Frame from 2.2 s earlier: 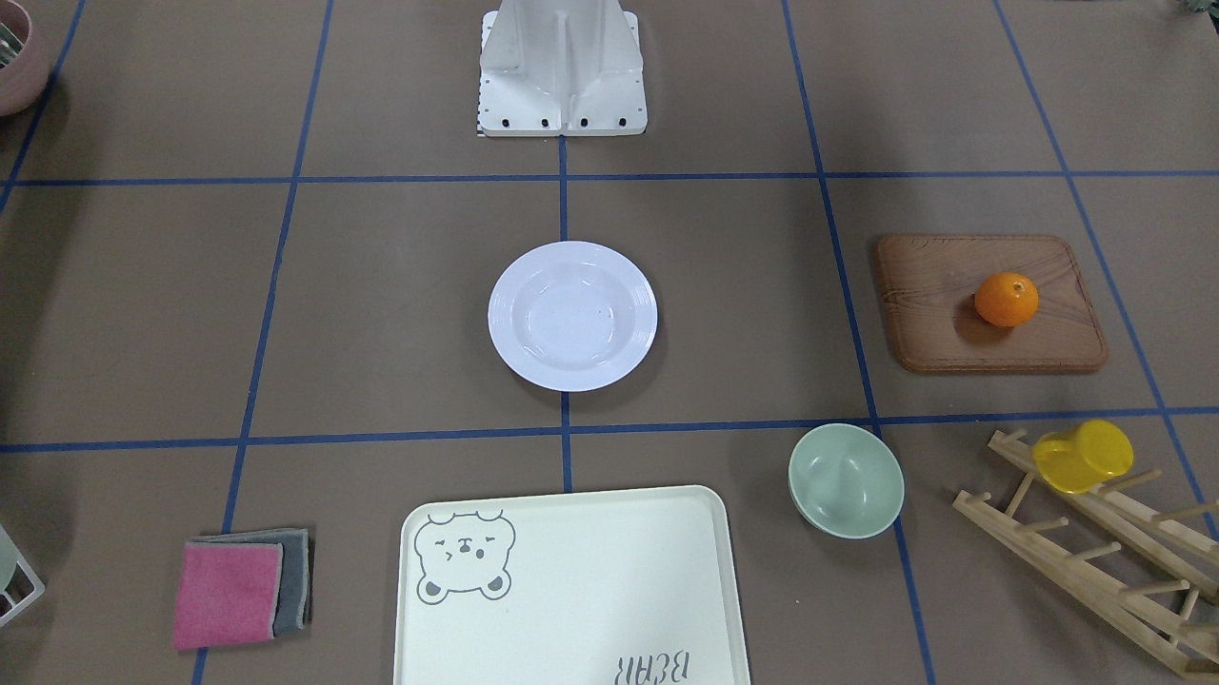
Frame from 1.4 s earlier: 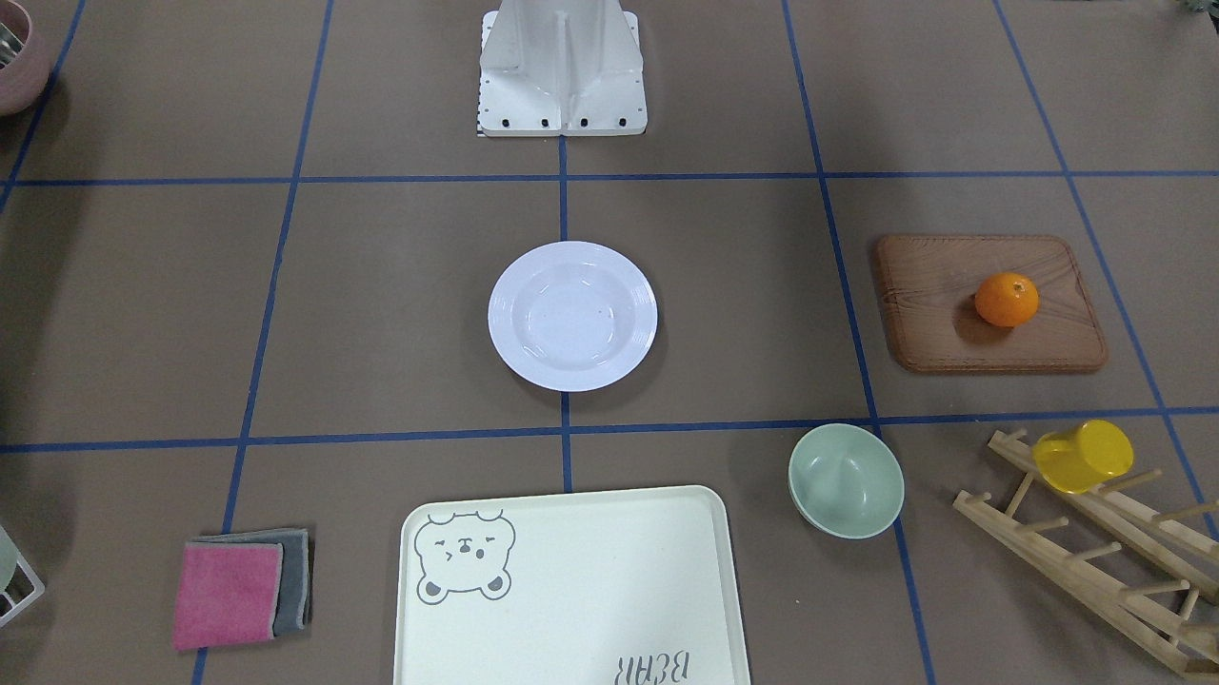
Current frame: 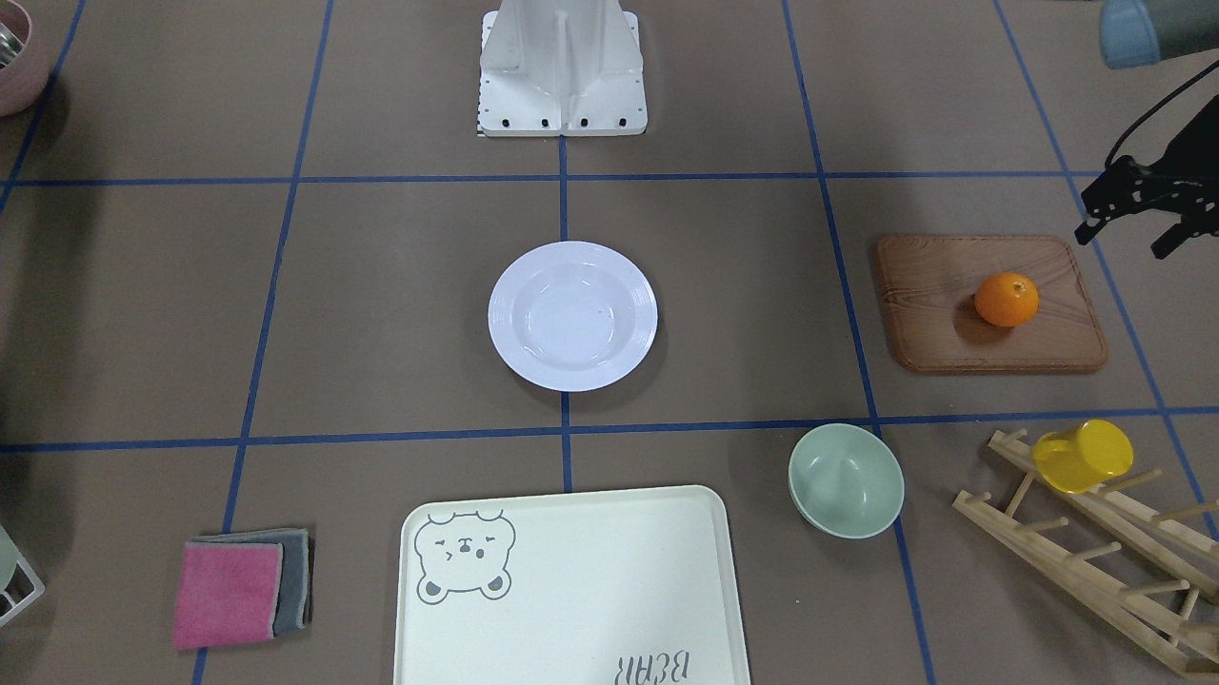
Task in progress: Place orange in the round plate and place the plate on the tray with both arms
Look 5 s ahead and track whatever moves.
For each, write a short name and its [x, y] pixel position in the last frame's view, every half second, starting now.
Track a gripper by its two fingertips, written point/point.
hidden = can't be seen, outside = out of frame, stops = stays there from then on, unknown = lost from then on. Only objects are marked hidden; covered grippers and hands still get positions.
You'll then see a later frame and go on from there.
orange: [1006, 299] [1008, 299] [1010, 300] [1010, 298] [1007, 292] [957, 292] [867, 296] [776, 300] [677, 306] [577, 312] [569, 310]
robot's left gripper: [1153, 255]/[1081, 242] [1081, 291]/[1015, 281] [1053, 308]/[989, 300] [1039, 323]/[979, 313] [1028, 320]/[979, 310] [1003, 314]/[952, 303] [997, 301]/[940, 290] [872, 306]/[813, 301] [683, 330]/[625, 330] [604, 334]/[551, 332] [595, 325]/[530, 320]

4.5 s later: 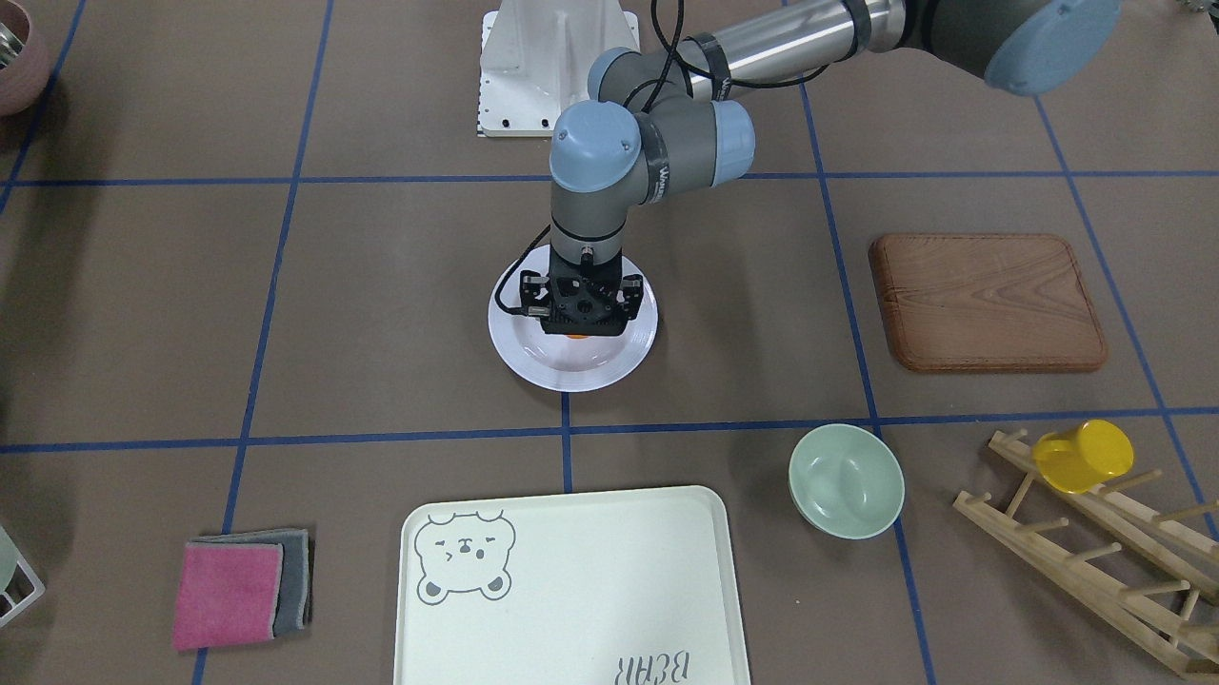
robot's left gripper: [606, 334]/[553, 332] [595, 326]/[533, 322] [683, 321]/[611, 310] [993, 355]/[910, 332] outside/[1207, 284] outside outside stops
robot's right gripper: outside outside outside [26, 246]/outside [235, 265]/[188, 268] [404, 248]/[369, 252] [490, 251]/[462, 255] [518, 272]/[492, 273] [526, 285]/[505, 284] [532, 294]/[515, 293] [529, 303]/[521, 302]

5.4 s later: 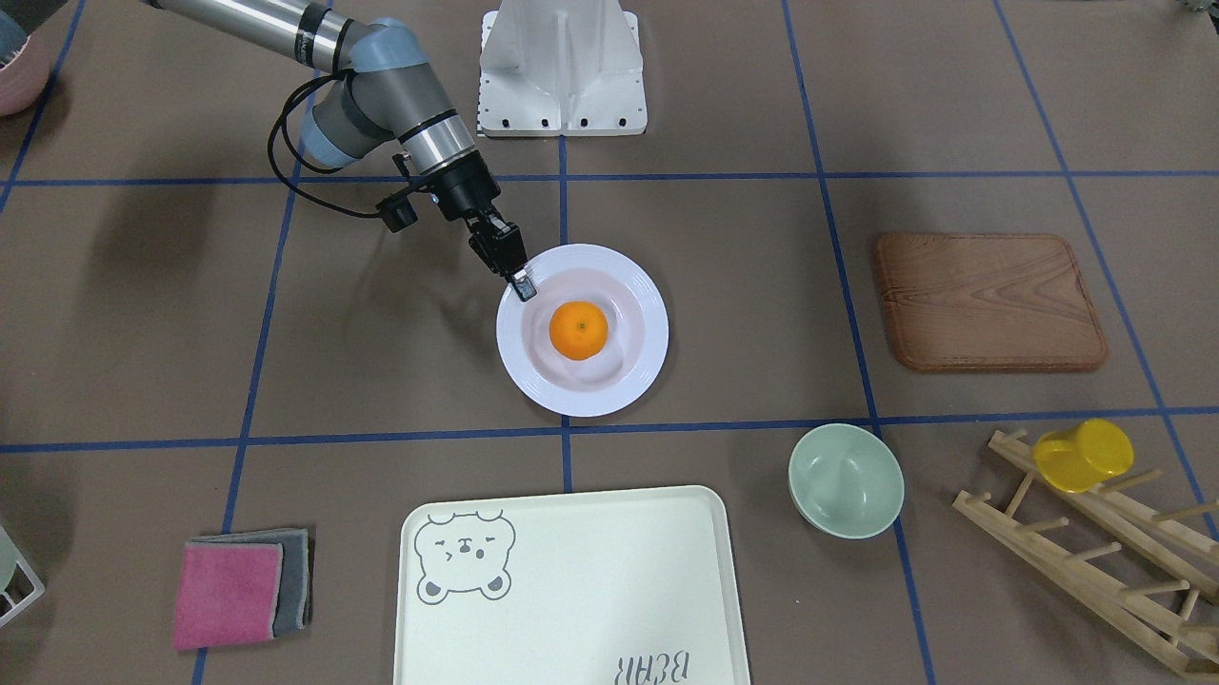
orange: [579, 329] [582, 367] [579, 474] [576, 590] [572, 659] [568, 651] stops
white round plate: [583, 329] [574, 339] [574, 438] [575, 548] [575, 615] stops
robot's right gripper: [532, 304]/[529, 304] [520, 309]/[519, 310] [514, 368]/[514, 368] [532, 517]/[532, 516] [534, 569]/[533, 567] [531, 510]/[513, 498] [475, 486]/[417, 468] [243, 499]/[161, 492] outside outside outside

